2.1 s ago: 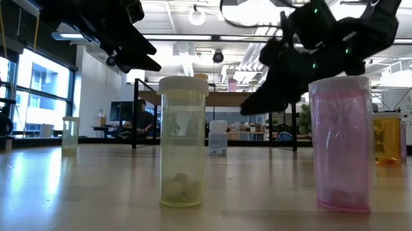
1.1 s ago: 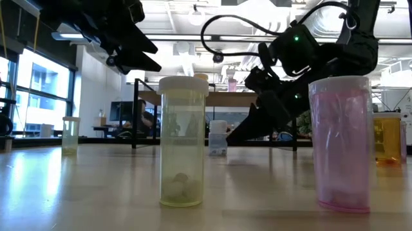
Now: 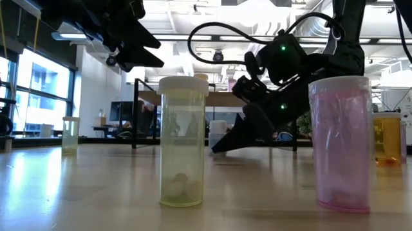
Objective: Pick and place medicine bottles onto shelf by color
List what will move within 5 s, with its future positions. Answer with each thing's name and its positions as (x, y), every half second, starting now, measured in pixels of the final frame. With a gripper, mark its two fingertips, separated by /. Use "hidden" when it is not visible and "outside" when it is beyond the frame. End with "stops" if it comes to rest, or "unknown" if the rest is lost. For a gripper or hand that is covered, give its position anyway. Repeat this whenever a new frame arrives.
clear white-capped medicine bottle: (218, 138) (213, 133) hidden (160, 85) (157, 80) (158, 82) (159, 83) (161, 86) (165, 81) (165, 79) hidden
robot's left gripper: (163, 64)/(160, 47) (163, 64)/(160, 47) (161, 72)/(157, 58) (162, 78)/(159, 64) (164, 82)/(162, 69) (164, 79)/(162, 72) (164, 79)/(163, 73) (163, 81)/(163, 76) (171, 71)/(173, 67) (165, 71)/(169, 69) (166, 68)/(169, 65)
robot's right gripper: (214, 149)/(217, 149) (207, 143)/(209, 143) (173, 118)/(176, 119) (155, 91)/(159, 94) (154, 88)/(158, 91) (155, 90)/(159, 93) (155, 90)/(160, 94) (168, 92)/(174, 98) (198, 68)/(201, 74) (215, 43)/(218, 49) (215, 42)/(219, 49)

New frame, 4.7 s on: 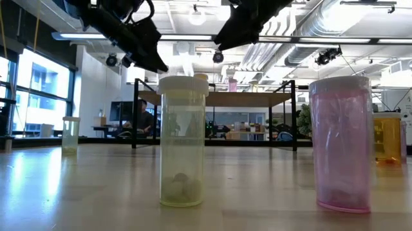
robot's left gripper: (163, 72)/(167, 70) (165, 79)/(169, 77) (164, 81)/(168, 80) (162, 85)/(168, 83) (162, 76)/(169, 72) (152, 50)/(158, 43) (147, 43)/(151, 34) stops
robot's right gripper: (215, 42)/(219, 49) (215, 42)/(219, 49) (217, 45)/(221, 51) (217, 45)/(221, 51) (218, 47)/(222, 52) (246, 41)/(248, 48) (280, 53)/(282, 62) (339, 65)/(336, 76) (361, 83)/(364, 94) (362, 95)/(363, 105) (368, 108)/(368, 115)

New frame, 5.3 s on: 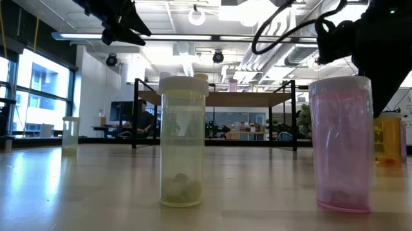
large orange medicine bottle: (386, 138) (386, 138) (381, 135) (327, 102) (256, 57) (234, 46) (223, 65) (220, 77) (222, 80) stops
robot's right gripper: (372, 119)/(371, 122) (380, 129)/(379, 130) (379, 129)/(379, 129) (324, 92)/(328, 100) (242, 33)/(248, 44) (235, 35)/(243, 42) (220, 61)/(227, 65) (217, 73)/(224, 76) stops

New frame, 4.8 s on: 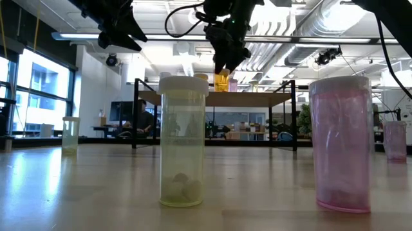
large orange medicine bottle: (221, 81) (221, 81) (221, 81) (221, 81) (221, 81) (221, 81) (218, 81) (215, 80) (211, 80) (204, 80) (203, 80)
robot's right gripper: (217, 73)/(225, 77) (218, 71)/(225, 74) (233, 53)/(238, 57) (260, 73)/(263, 76) (236, 78)/(245, 81) (233, 83)/(240, 84) (228, 87)/(232, 88) (225, 84)/(227, 85) (217, 89)/(219, 90) (210, 87)/(212, 88) (217, 81)/(219, 82)

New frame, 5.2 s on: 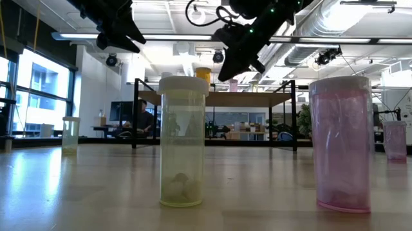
robot's left gripper: (140, 52)/(145, 44) (140, 52)/(145, 44) (140, 52)/(145, 44) (140, 52)/(145, 44) (140, 52)/(145, 44) (138, 54)/(144, 46) (136, 60)/(140, 51) (130, 65)/(133, 56) (127, 60)/(130, 49) (126, 66)/(129, 56) (126, 66)/(129, 56)
robot's right gripper: (219, 79)/(221, 80) (207, 82)/(208, 83) (206, 84)/(207, 85) (193, 76)/(194, 77) (197, 81)/(198, 81) (196, 76)/(197, 77) (221, 59)/(221, 60) (255, 78)/(254, 79) (254, 84)/(252, 86) outside/(229, 18) outside

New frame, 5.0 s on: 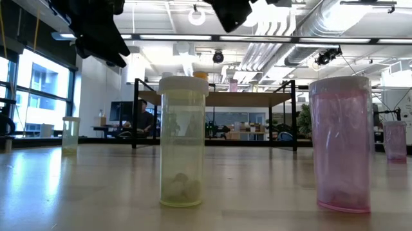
pale yellow medicine bottle: (182, 141) (182, 141) (182, 141) (182, 141) (182, 141) (185, 139) (199, 114) (206, 33) (228, 5) (249, 12) (261, 53)
robot's right gripper: outside outside/(191, 12) (210, 27)/(171, 54) (220, 76)/(177, 94) (208, 91)/(166, 106) (202, 92)/(171, 103) (209, 81)/(182, 93) outside/(196, 10) outside (249, 1)/(248, 4) (257, 50)/(258, 52)

